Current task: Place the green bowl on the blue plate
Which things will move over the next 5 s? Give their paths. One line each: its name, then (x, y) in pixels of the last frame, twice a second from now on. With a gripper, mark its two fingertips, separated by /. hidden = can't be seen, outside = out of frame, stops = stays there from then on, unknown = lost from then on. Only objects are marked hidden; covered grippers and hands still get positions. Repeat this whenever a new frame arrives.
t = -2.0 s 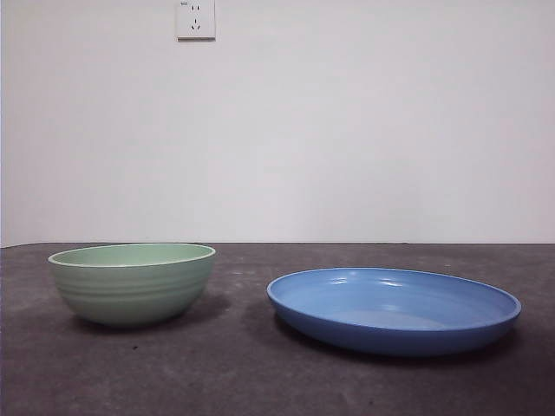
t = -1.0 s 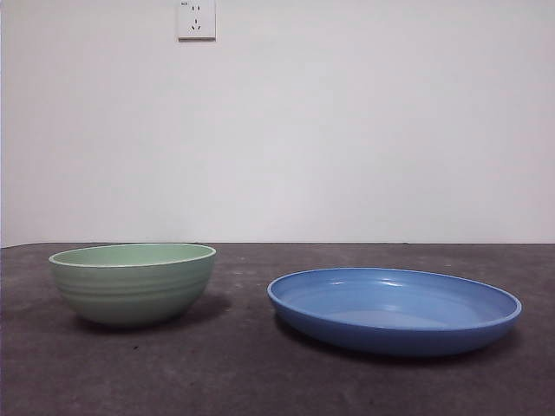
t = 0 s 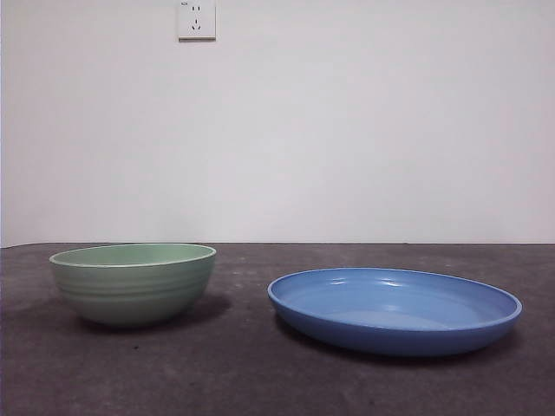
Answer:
green bowl: (132, 284) (132, 284) (132, 284) (132, 284) (132, 284) (132, 284) (132, 284) (127, 284) (150, 225) (221, 142) (320, 173)
left gripper: outside outside (62, 55)/(0, 91) (81, 178)/(0, 208) (102, 264)/(13, 292) (105, 286)/(31, 310) (88, 286)/(54, 298) (74, 282)/(66, 285) (97, 213)/(90, 217) (167, 136)/(160, 140) (265, 168)/(257, 174)

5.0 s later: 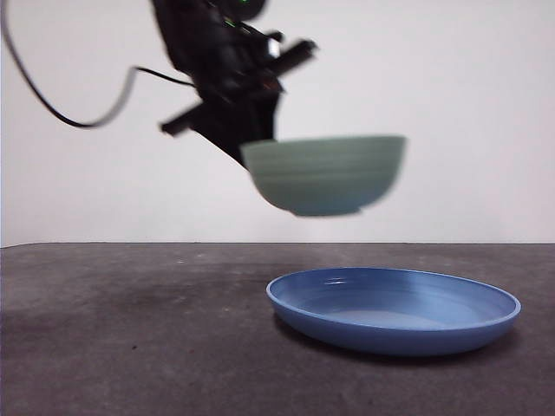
green bowl: (324, 174) (369, 260) (382, 279) stops
left gripper: (269, 170)/(261, 176) (309, 251)/(301, 254) (324, 269)/(314, 272) (364, 202)/(298, 225) outside outside outside outside outside outside outside
right gripper: outside outside outside outside outside outside outside outside outside (533, 119)/(553, 149) (507, 188)/(552, 218)

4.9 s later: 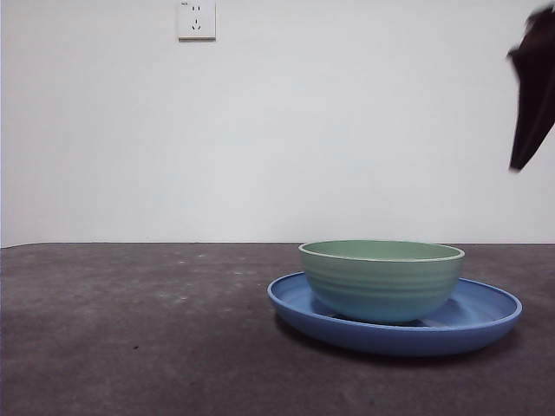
green bowl: (382, 281) (382, 281) (381, 281) (373, 274) (296, 241) (227, 230) (239, 267) (236, 274) stops
blue plate: (394, 311) (394, 311) (394, 311) (387, 307) (305, 273) (231, 262) (246, 299) (242, 304) stops
right gripper: (513, 171)/(553, 201) (482, 257)/(542, 285) (466, 303)/(502, 318) (471, 301)/(479, 304) (394, 268)/(402, 271) (325, 259)/(333, 262) (339, 289)/(347, 293) (325, 261)/(350, 277) (350, 135)/(394, 169) (451, 24)/(494, 49) outside

